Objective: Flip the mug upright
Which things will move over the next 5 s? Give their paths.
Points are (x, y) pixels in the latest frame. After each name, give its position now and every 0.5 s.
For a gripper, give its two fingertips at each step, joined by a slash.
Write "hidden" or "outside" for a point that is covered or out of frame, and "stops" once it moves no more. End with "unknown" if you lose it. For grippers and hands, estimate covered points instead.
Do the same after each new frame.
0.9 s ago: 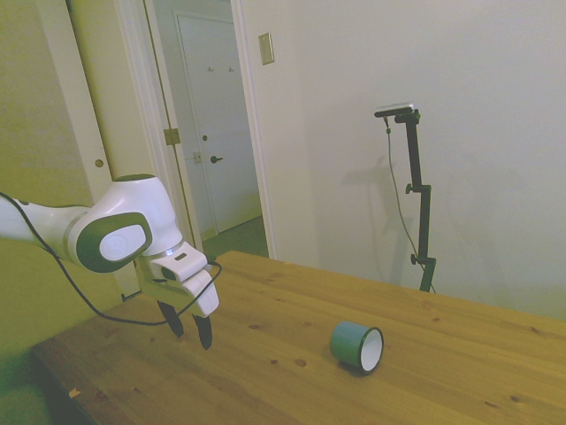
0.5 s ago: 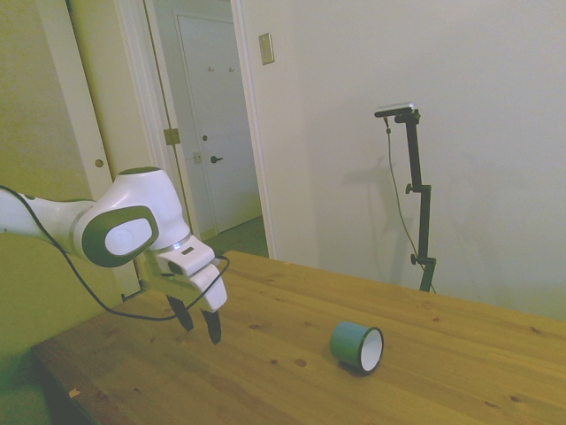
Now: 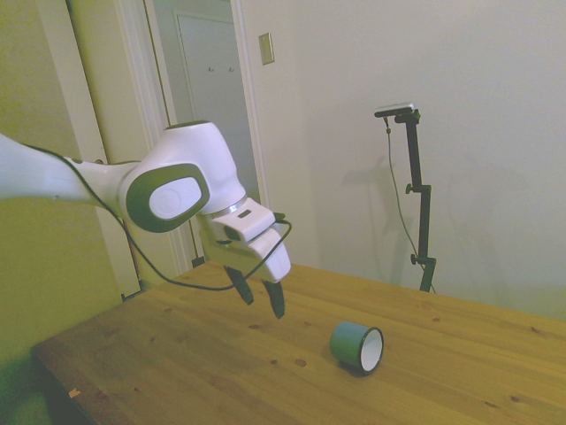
gripper: (279, 313)/(252, 300) (335, 300)/(303, 291) (381, 303)/(343, 294) (401, 315)/(360, 304) (395, 339)/(356, 320) (377, 333)/(340, 313) (369, 337)/(334, 315) (350, 340)/(320, 315) (350, 342)/(322, 315) (346, 339)/(319, 313) (342, 336)/(327, 321)

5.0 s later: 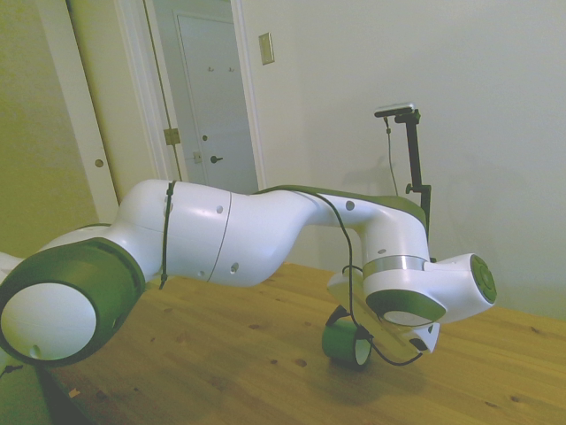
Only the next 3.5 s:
teal enamel mug: (347, 343) (348, 337) (351, 317) (353, 298) (344, 325) (350, 337) (356, 340) (358, 340)
gripper: (342, 335)/(328, 322) (335, 328)/(330, 323) (335, 303)/(335, 303) (335, 287)/(335, 287) (325, 319)/(325, 319) (331, 331)/(331, 331) (338, 329)/(338, 329) (347, 326)/(336, 324)

